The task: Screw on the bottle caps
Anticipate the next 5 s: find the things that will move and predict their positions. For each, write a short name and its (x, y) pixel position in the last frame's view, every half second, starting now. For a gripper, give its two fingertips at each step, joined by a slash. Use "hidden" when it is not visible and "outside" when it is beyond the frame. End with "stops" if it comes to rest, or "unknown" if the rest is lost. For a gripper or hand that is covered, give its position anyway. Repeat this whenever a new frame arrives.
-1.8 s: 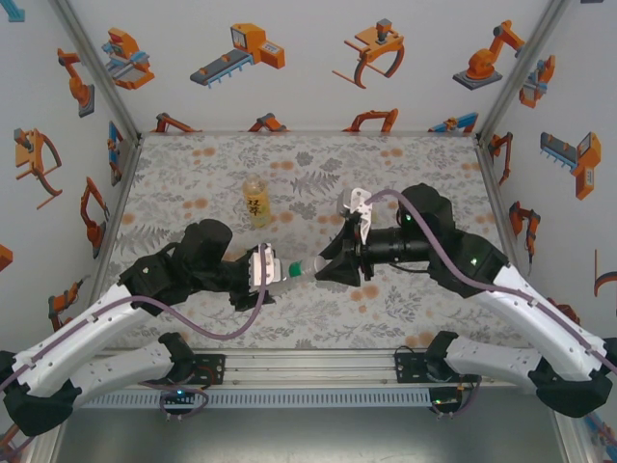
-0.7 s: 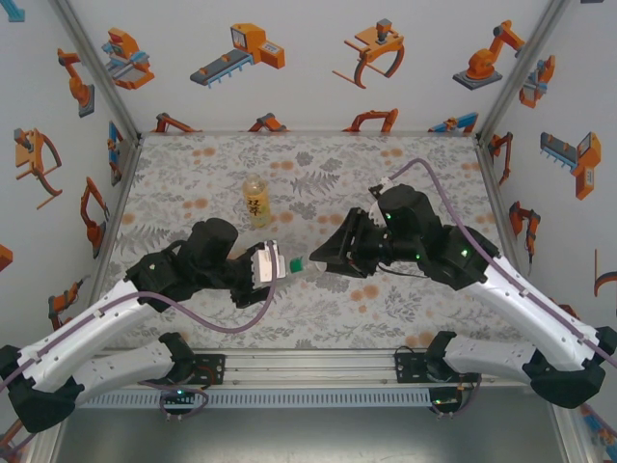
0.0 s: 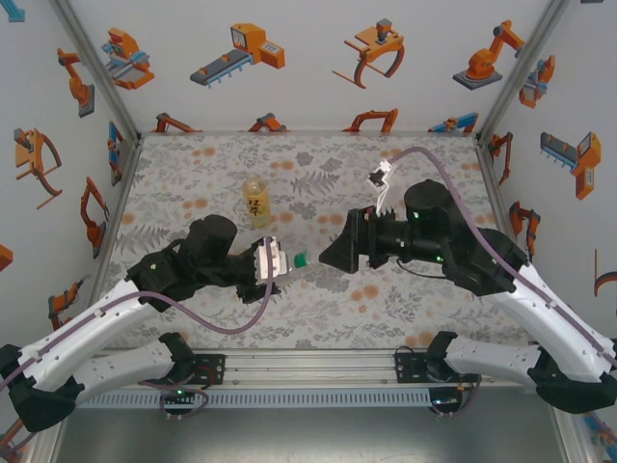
robot's right gripper: (324, 234)/(344, 228) (324, 275)/(325, 240) (323, 283)/(316, 251) (320, 278)/(315, 253) (317, 272)/(315, 251) (313, 247)/(322, 239) (317, 242)/(327, 250) (317, 234)/(330, 243) (318, 231)/(334, 222) (323, 263)/(324, 231) (319, 272)/(312, 243)

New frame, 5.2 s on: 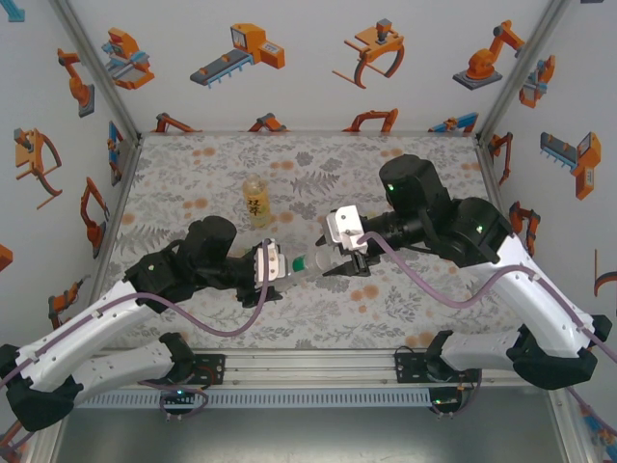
clear bottle with green and white label: (291, 271) (291, 271) (290, 272) (291, 269) (292, 268) (293, 269) (315, 277) (345, 247) (363, 213) (372, 189) (371, 187)
white bottle cap: (323, 258) (323, 259) (322, 261) (323, 258) (323, 257) (324, 257) (336, 260) (357, 227) (371, 189) (379, 161) (377, 161)
robot's left gripper: (290, 268)/(291, 292) (290, 268)/(291, 292) (290, 270)/(290, 294) (290, 267)/(291, 291) (290, 268)/(292, 291) (291, 261)/(293, 294) (290, 259)/(292, 295) (289, 258)/(291, 295) (285, 259)/(288, 295) (281, 261)/(285, 298) (277, 263)/(283, 299)
robot's right gripper: (316, 272)/(309, 245) (315, 272)/(309, 251) (311, 262)/(311, 243) (315, 237)/(324, 233) (320, 233)/(331, 237) (318, 231)/(330, 236) (329, 240)/(344, 241) (352, 211)/(368, 211) (362, 162)/(376, 162) (374, 145)/(388, 145) (370, 147)/(384, 146)

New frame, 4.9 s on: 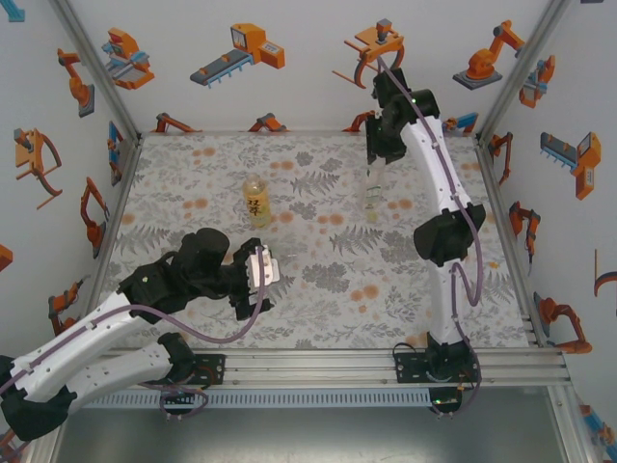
robot's left gripper: (278, 263)/(283, 299) (277, 263)/(283, 299) (277, 263)/(283, 299) (278, 263)/(283, 299) (277, 263)/(283, 299) (271, 260)/(279, 297) (259, 250)/(268, 287) (271, 244)/(275, 277) (266, 240)/(270, 269) (268, 246)/(272, 270) (270, 253)/(272, 269)
robot's right gripper: (371, 146)/(385, 146) (369, 144)/(383, 144) (372, 138)/(385, 138) (372, 138)/(385, 138) (370, 137)/(388, 137) (374, 136)/(393, 135) (386, 160)/(407, 159) (396, 193)/(417, 192) (398, 207)/(419, 207) (396, 212)/(416, 213) (396, 211)/(416, 212)

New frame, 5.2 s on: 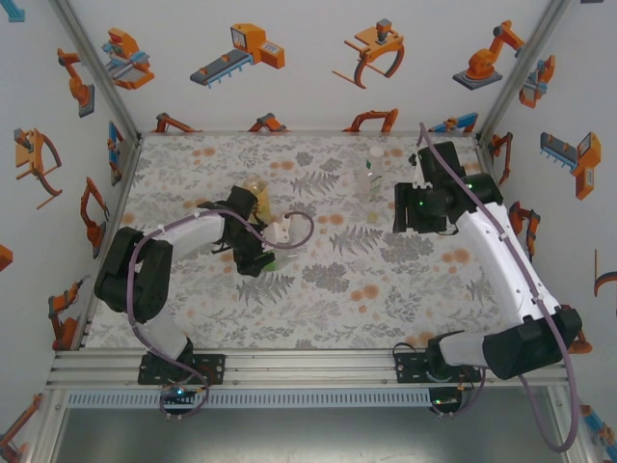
clear bottle with lime green label: (274, 256) (274, 243) (278, 216) (288, 206) (303, 215) (307, 218) (305, 219) (301, 219) (297, 220) (286, 222) (278, 224)
robot's left gripper: (271, 254)/(272, 269) (274, 236)/(278, 253) (278, 204)/(284, 222) (293, 199)/(297, 220) (306, 210)/(307, 232) (312, 211)/(312, 239) (319, 212)/(319, 242) (319, 217)/(319, 239) (310, 217)/(313, 239) (295, 219)/(301, 238) (285, 221)/(293, 239)
robot's right gripper: (396, 211)/(417, 212) (396, 204)/(416, 205) (376, 194)/(390, 192) (357, 186)/(363, 164) (318, 210)/(319, 180) (300, 210)/(301, 189) (294, 212)/(296, 192) (293, 210)/(295, 189) (307, 204)/(318, 174) (325, 195)/(348, 177) (343, 222)/(367, 217)

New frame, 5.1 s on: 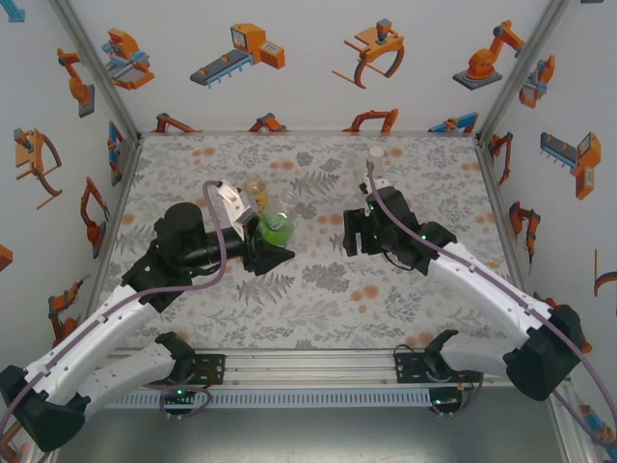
robot's right gripper: (346, 226)/(369, 223) (347, 246)/(366, 244) (348, 254)/(365, 252) (352, 246)/(367, 246) (351, 245)/(364, 245) (353, 247)/(367, 248) stops

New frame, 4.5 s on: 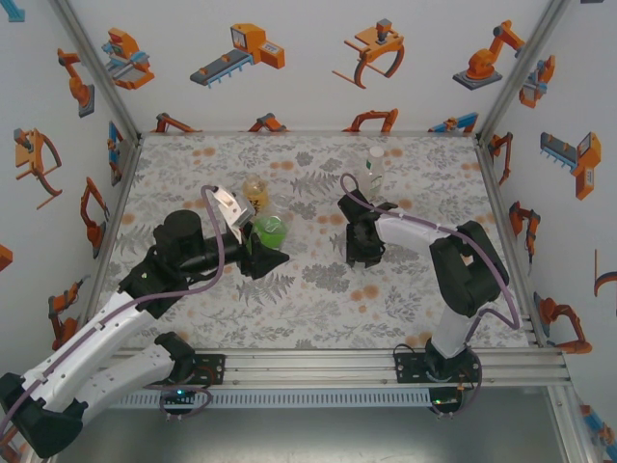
clear bottle with lime green label: (271, 229) (272, 234) (273, 239) (279, 249) (288, 268) (292, 272) stops
white bottle cap: (361, 263) (356, 259) (352, 254) (347, 257) (343, 256) (339, 258) (334, 257) stops
robot's left gripper: (277, 226)/(287, 242) (277, 226)/(287, 242) (278, 233)/(287, 249) (283, 241)/(290, 260) (294, 257)/(296, 280) (299, 265)/(299, 287) stops
robot's right gripper: (353, 250)/(365, 251) (353, 250)/(364, 251) (348, 240)/(360, 240) (337, 241)/(345, 235) (336, 252)/(338, 238) (336, 256)/(335, 240) (328, 257)/(327, 242) (327, 256)/(327, 240) (327, 260)/(326, 244) (326, 259)/(326, 243) (330, 256)/(331, 239)

